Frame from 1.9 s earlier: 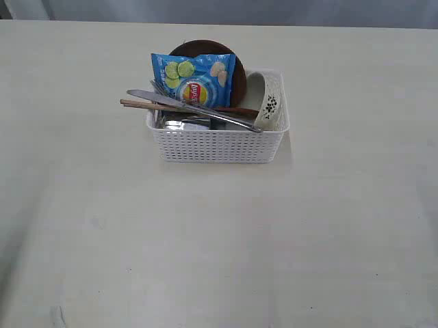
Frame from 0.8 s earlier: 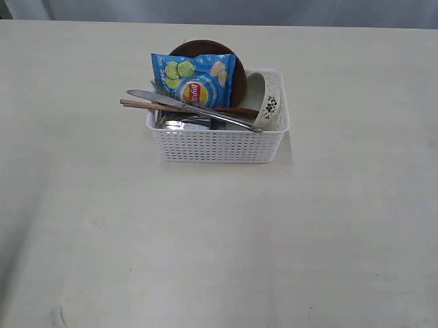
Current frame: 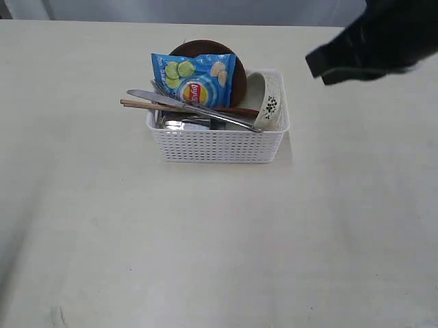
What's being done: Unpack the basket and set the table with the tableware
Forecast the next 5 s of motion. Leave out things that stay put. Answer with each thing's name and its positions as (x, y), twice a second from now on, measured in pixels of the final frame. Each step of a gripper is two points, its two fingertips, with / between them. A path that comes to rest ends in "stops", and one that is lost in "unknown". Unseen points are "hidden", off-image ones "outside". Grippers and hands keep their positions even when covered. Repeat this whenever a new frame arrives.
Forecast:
steel table knife: (194, 109) (194, 109) (194, 109) (194, 109) (194, 109) (194, 104) (173, 96) (77, 161) (87, 184) (104, 191) (100, 190)
robot's right gripper: (327, 80)/(327, 80) (228, 53)/(228, 53) (211, 91)/(211, 91) (186, 91)/(186, 91) (192, 120)/(204, 100) (195, 122)/(206, 105) (197, 90)/(201, 84) (33, 153)/(45, 151) (95, 181)/(104, 182) (100, 197)/(108, 198) (91, 192)/(100, 193)

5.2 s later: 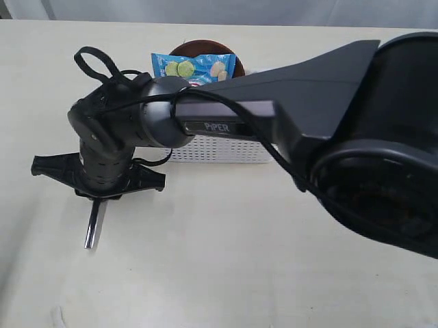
steel fork: hidden hidden hidden (205, 109) (205, 109) (205, 109) (205, 106) (192, 92) (146, 81) (133, 136) (127, 176)
robot's right gripper: (95, 195)/(104, 196) (94, 192)/(103, 192) (84, 186)/(111, 188) (63, 158)/(94, 156) (168, 50)/(193, 36) (211, 97)/(225, 82) (193, 114)/(207, 101) (190, 88)/(191, 86) (77, 124)/(80, 122) (101, 175)/(105, 175) (126, 173)/(129, 173)

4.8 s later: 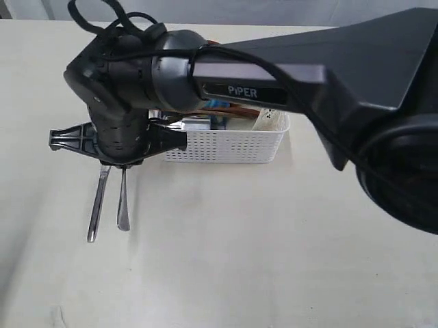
steel fork: (125, 168) (131, 189) (127, 190) (129, 193) stops
wooden chopstick: (186, 109) hidden hidden hidden hidden hidden (186, 109) (186, 109) (186, 109) (186, 109) (176, 102)
wooden chopstick: (188, 111) hidden hidden hidden hidden hidden (188, 111) (188, 111) (188, 111) (188, 111) (177, 106)
white plastic basket: (218, 116) (218, 116) (218, 116) (218, 116) (218, 116) (218, 116) (218, 116) (218, 116) (218, 116) (218, 116) (209, 114)
ceramic bowl with flower pattern: (261, 102) hidden hidden hidden hidden hidden (261, 102) (261, 102) (261, 102) (261, 102) (250, 107)
dark wooden spoon: (207, 109) hidden hidden hidden hidden hidden (207, 109) (207, 109) (207, 109) (207, 109) (196, 104)
robot's right gripper: (123, 163)/(126, 163) (131, 182)/(134, 182) (128, 184)/(131, 184) (130, 187)/(133, 187) (128, 186)/(131, 186) (91, 157)/(120, 156) (179, 4)/outside (261, 37)/(286, 30) (236, 61)/(256, 52) (223, 70)/(239, 58) (215, 71)/(230, 60)

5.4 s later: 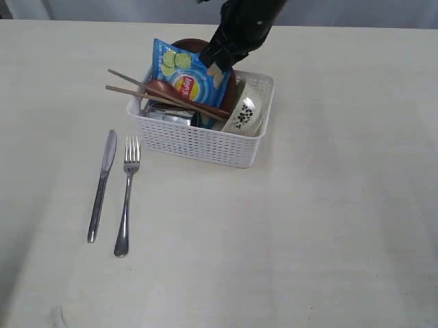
blue Lay's chip bag: (189, 81) (206, 48) (224, 15) (330, 7) (331, 42) (326, 64) stops
round brown plate: (198, 77) (217, 45) (237, 13) (336, 12) (337, 53) (331, 74) (332, 77) (330, 78) stops
dark wooden spoon: (187, 100) (191, 103) (194, 106) stops
robot's right gripper: (220, 69)/(225, 65) (223, 33)/(228, 29) outside outside (359, 67)/(362, 73) (355, 84)/(358, 89) (354, 79)/(361, 93) (395, 20)/(399, 38) (176, 14)/(190, 13) (149, 74)/(161, 63) (148, 104)/(164, 87)

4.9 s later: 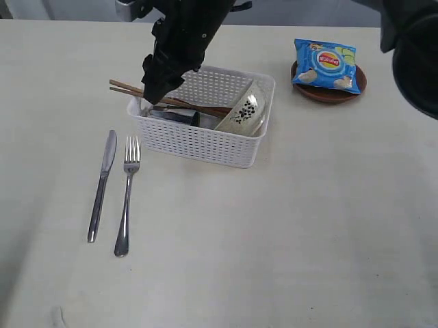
wooden chopstick: (170, 100) (171, 99) (177, 70) (231, 25) (423, 56) (430, 148) (403, 157) (374, 154) (357, 149) (346, 146) (346, 146)
wooden chopstick: (171, 103) (171, 102) (176, 72) (231, 28) (425, 58) (432, 149) (424, 163) (416, 166) stops
shiny steel cup: (174, 118) (174, 118) (177, 115) (180, 111) stops
robot's right gripper: (148, 101)/(164, 84) (147, 112)/(163, 96) (152, 93)/(154, 90) outside (416, 66)/(421, 67) (424, 132)/(429, 133) (406, 138)/(437, 144) (357, 4)/(377, 16) outside (178, 47)/(201, 43) (188, 101)/(210, 101)

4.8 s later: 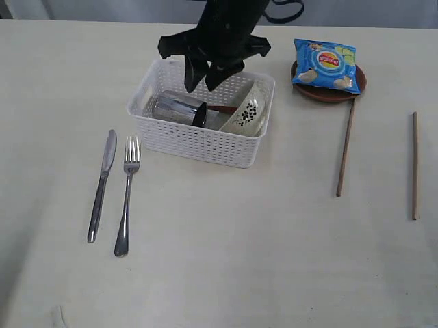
white plastic basket: (202, 113) (202, 113) (201, 113) (195, 112) (181, 111) (185, 111) (193, 110) (208, 108) (224, 107) (233, 106) (228, 104)
shiny steel cup: (180, 111) (180, 111) (178, 110) (167, 107) (153, 107) (157, 106) (165, 105) (179, 103) (193, 102) (201, 100) (196, 97)
ceramic bowl with flower pattern: (242, 111) (242, 111) (237, 113) (220, 115) (205, 113) (211, 115) (220, 115) (234, 114) (248, 113) (257, 112) (251, 109)
dark wooden spoon: (198, 107) (198, 107) (198, 107) (195, 104) (182, 101) (190, 98) (201, 96) (215, 94) (228, 92) (237, 91) (232, 89)
robot's right gripper: (186, 90)/(207, 89) (182, 103)/(204, 105) (181, 111)/(203, 115) (173, 110)/(194, 114) (156, 95)/(177, 102) (188, 110)/(209, 111) (250, 91)/(271, 91) (248, 70)/(269, 71) (205, 90)/(225, 97) (207, 98)/(228, 105) (190, 88)/(210, 97)

